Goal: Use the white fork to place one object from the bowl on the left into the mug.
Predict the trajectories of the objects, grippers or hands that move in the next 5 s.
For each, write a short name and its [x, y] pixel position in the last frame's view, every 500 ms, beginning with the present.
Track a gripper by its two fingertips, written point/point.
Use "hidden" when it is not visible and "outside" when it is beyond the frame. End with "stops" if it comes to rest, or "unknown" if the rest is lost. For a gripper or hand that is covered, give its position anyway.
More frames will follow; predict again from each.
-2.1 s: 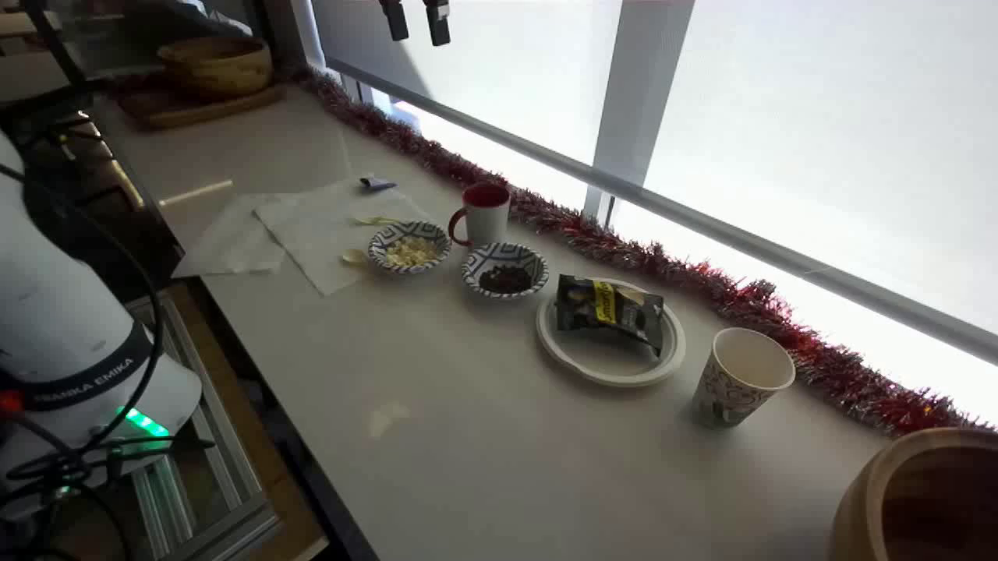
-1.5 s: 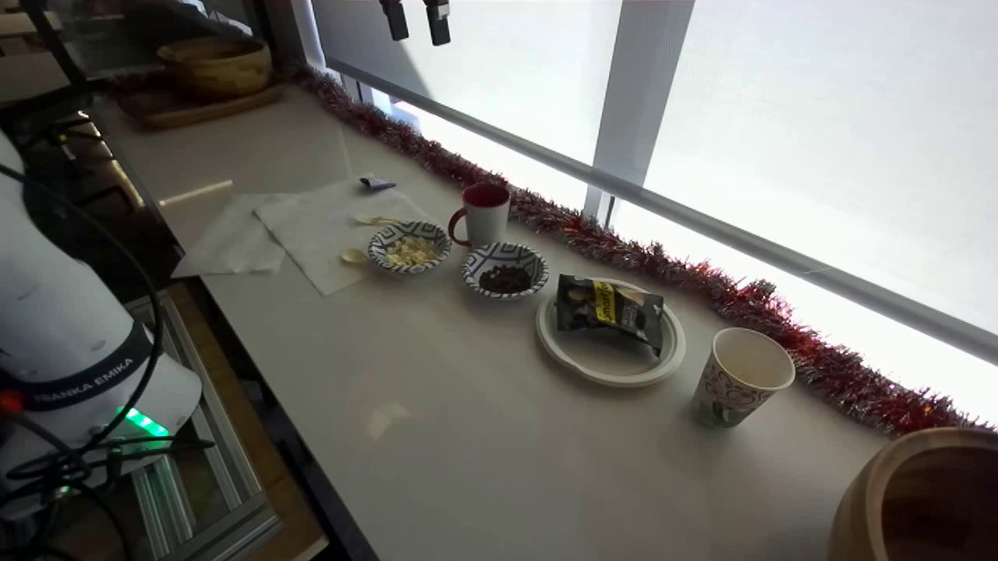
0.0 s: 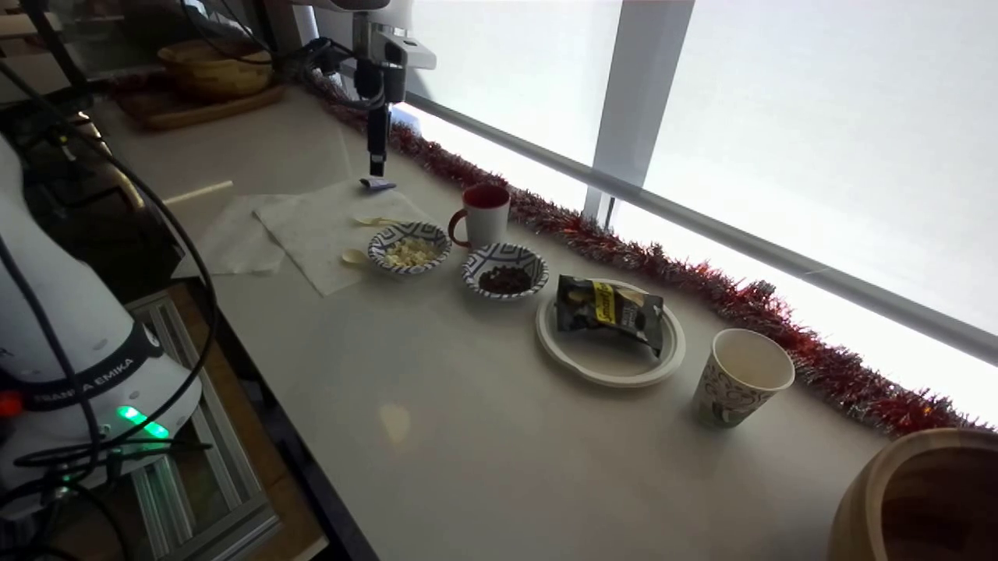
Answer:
white plastic fork: [385, 221] [385, 221] [385, 221] [385, 221] [385, 221] [385, 221] [384, 223] [367, 201] [360, 162] [382, 112] [390, 110]
gripper: [378, 174]/[382, 160] [381, 177]/[384, 163] [382, 194]/[385, 171] [383, 204]/[387, 180] [386, 216]/[389, 202] [384, 222]/[386, 211] [382, 225]/[383, 220] [360, 202]/[360, 200] [360, 168]/[360, 167] [373, 120]/[373, 120] [389, 112]/[388, 112]

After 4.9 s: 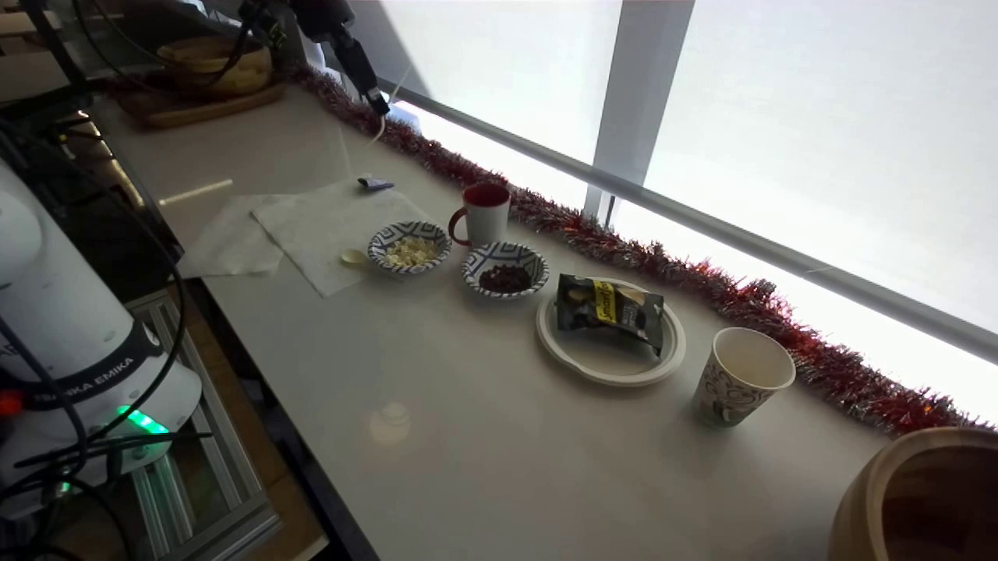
white plastic fork: [388, 106] [401, 138] [401, 167] [412, 160] [421, 177] [422, 198] [426, 214] [427, 222] [426, 217] [423, 206] [422, 201]
gripper: [386, 113]/[385, 113] [400, 144]/[398, 143] [398, 174]/[396, 172] [412, 165]/[410, 163] [419, 185]/[418, 182] [417, 208]/[415, 205] [424, 225]/[422, 221] [426, 232]/[424, 228] [425, 224]/[423, 221] [421, 208]/[419, 205] [419, 207]/[417, 204]

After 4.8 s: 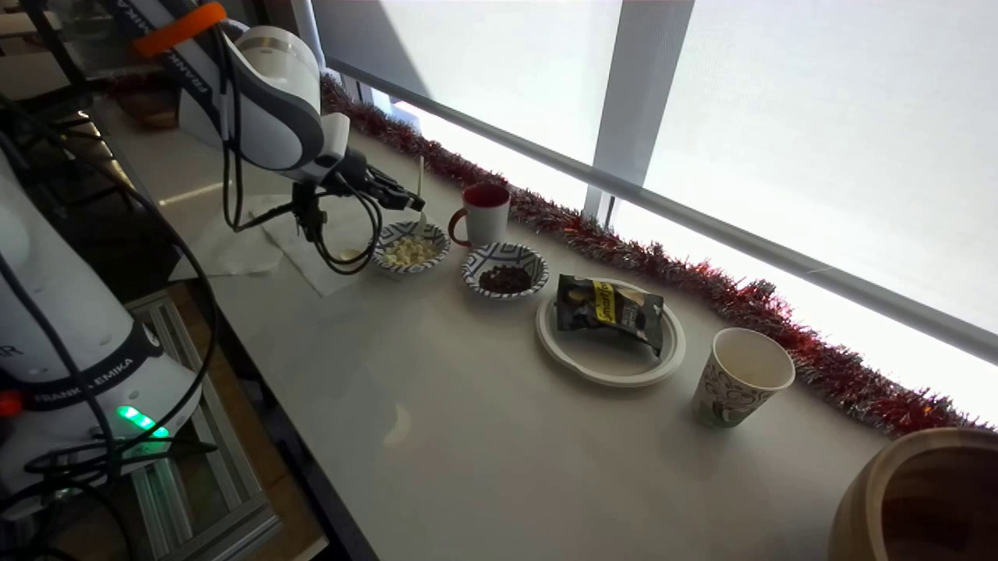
white plastic fork: [421, 199] [422, 202] [421, 203] [418, 206] [417, 212] [417, 211] [419, 204] [421, 197] [421, 164] [433, 108] [444, 94]
pale yellow food piece: [415, 251] [415, 251] [415, 251] [415, 251] [415, 251] [415, 247] [417, 242] [418, 236] [421, 204] [436, 159] [454, 140]
gripper: [419, 206]/[417, 203] [421, 210]/[418, 207] [420, 210]/[417, 207] [418, 213]/[415, 211] [416, 218]/[413, 215] [416, 221]/[414, 218] [416, 223]/[413, 220] [419, 207]/[416, 204] [417, 187]/[414, 185] [435, 113]/[432, 110] [444, 105]/[441, 102]

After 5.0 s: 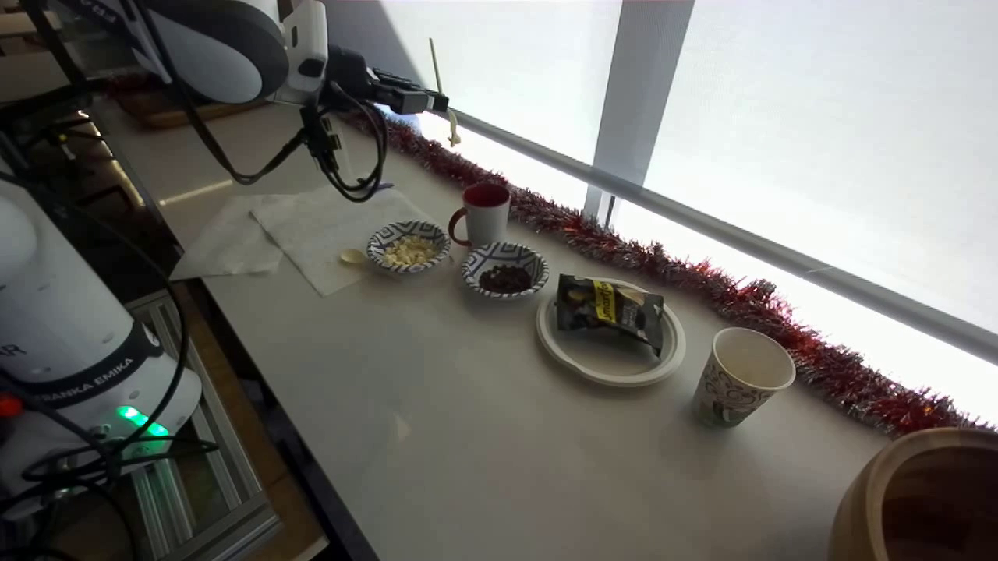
white plastic fork: [444, 94] [454, 102] [463, 111] [486, 132] [493, 142] [489, 147] [487, 149] [491, 153] [497, 167] [502, 183] [511, 191]
pale yellow food piece: [454, 140] [462, 148] [470, 156] [490, 175] [494, 183] [485, 185] [478, 182] [478, 181] [483, 188] [485, 198] hidden
gripper: [444, 105]/[441, 102] [454, 107]/[450, 104] [462, 123]/[459, 120] [487, 143]/[484, 139] [493, 155]/[491, 150] [489, 156]/[487, 151] [483, 159]/[483, 153] [488, 160]/[488, 153] [492, 174]/[493, 167] [498, 190]/[499, 183] [513, 196]/[515, 190]

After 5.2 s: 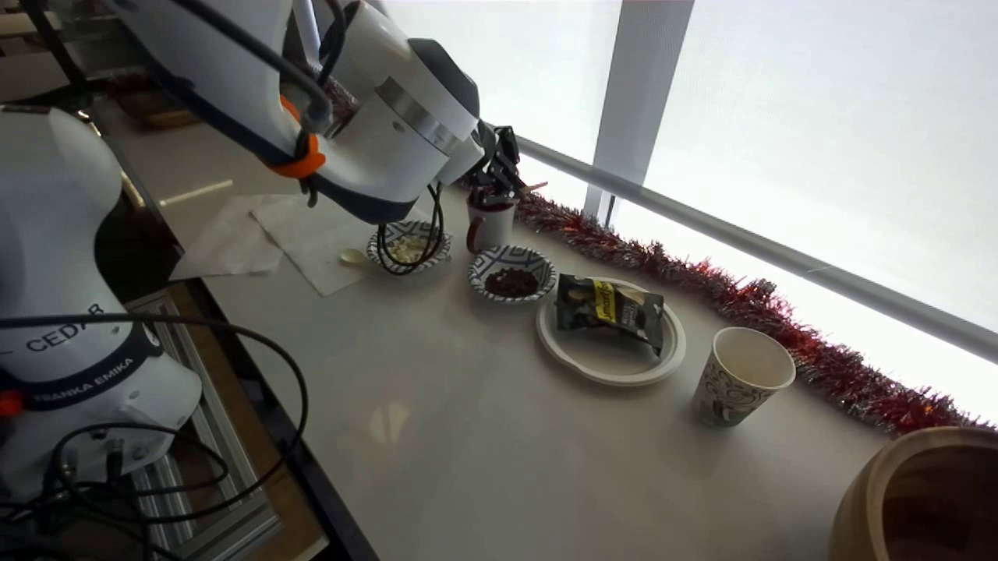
gripper: [519, 196]/[521, 189] [517, 198]/[519, 192] [508, 186]/[511, 180] [508, 195]/[512, 188] [509, 210]/[513, 204] [509, 205]/[513, 199] [506, 206]/[510, 200] [509, 213]/[514, 207] [509, 198]/[513, 192] [509, 200]/[513, 194] [512, 216]/[517, 210]

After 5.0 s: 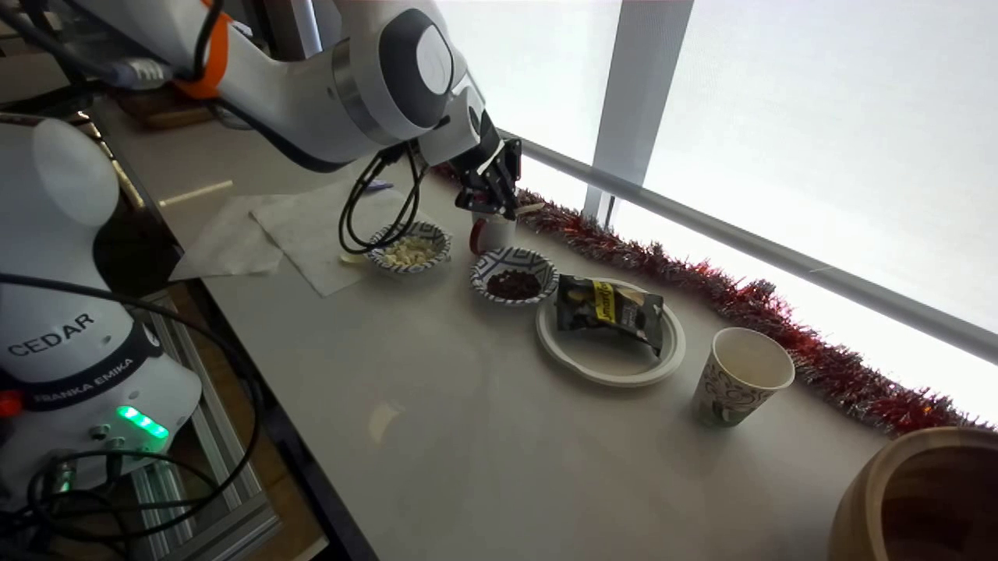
white plastic fork: [515, 210] [506, 195] [496, 179] [452, 174] [398, 176] [377, 179] [374, 180] [376, 191] [377, 202] [380, 217] [376, 226]
gripper: [512, 216]/[517, 210] [510, 209]/[515, 203] [505, 191]/[508, 185] [445, 174]/[447, 169] [391, 183]/[394, 178] [373, 176]/[375, 172] [370, 177]/[372, 173] [368, 194]/[370, 190] [371, 203]/[372, 199] [374, 215]/[375, 212] [367, 205]/[370, 193]

